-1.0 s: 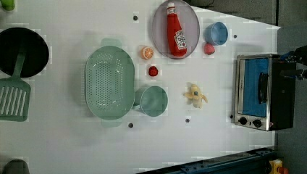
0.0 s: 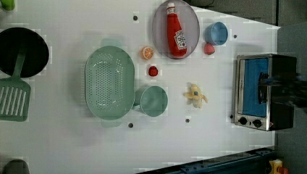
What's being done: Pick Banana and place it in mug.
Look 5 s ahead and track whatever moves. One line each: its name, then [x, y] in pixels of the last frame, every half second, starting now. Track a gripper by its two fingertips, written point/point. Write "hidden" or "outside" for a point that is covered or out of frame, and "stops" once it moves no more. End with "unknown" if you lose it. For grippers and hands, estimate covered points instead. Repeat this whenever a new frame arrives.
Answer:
peeled toy banana: [196, 96] [196, 96] [196, 96] [196, 96] [196, 95] [204, 95] [242, 92] [258, 91] [219, 101] [184, 100] [168, 99]
black robot gripper: [260, 82]/[272, 98] [209, 98]/[224, 102] [200, 94]/[208, 96] [198, 95]/[204, 96] [196, 96]/[200, 97] [201, 96]/[204, 97] [235, 93]/[239, 94] [250, 92]/[254, 94] [212, 103]/[216, 105] [178, 103]/[182, 105] [163, 102]/[167, 103]

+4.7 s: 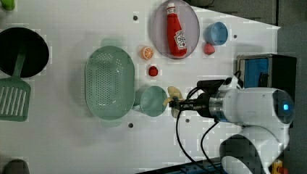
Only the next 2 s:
peeled toy banana: [174, 101] [164, 98] [155, 103] [154, 100] [154, 99]
black robot gripper: [169, 104]/[173, 105] [159, 101]/[163, 103] [155, 108]/[161, 109] [192, 91]/[200, 93] [273, 85]/[287, 100]

